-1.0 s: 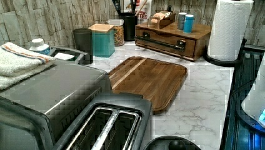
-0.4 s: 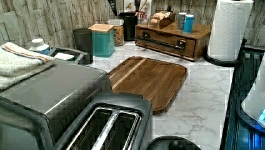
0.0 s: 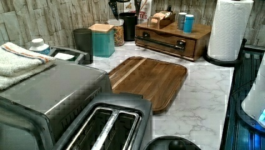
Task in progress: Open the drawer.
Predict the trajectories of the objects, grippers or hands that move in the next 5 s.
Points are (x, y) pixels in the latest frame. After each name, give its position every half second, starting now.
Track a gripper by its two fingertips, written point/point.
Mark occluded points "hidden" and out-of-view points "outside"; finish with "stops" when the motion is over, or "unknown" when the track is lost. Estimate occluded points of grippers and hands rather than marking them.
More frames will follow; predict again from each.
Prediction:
black robot gripper: (117, 19)/(137, 16) (124, 21)/(142, 17) (130, 22)/(146, 18) (137, 24)/(150, 19) (143, 27)/(155, 21) (142, 31)/(154, 25) (144, 36)/(155, 29) (146, 44)/(156, 35) (147, 51)/(157, 42) (147, 52)/(157, 42) (144, 53)/(155, 43)

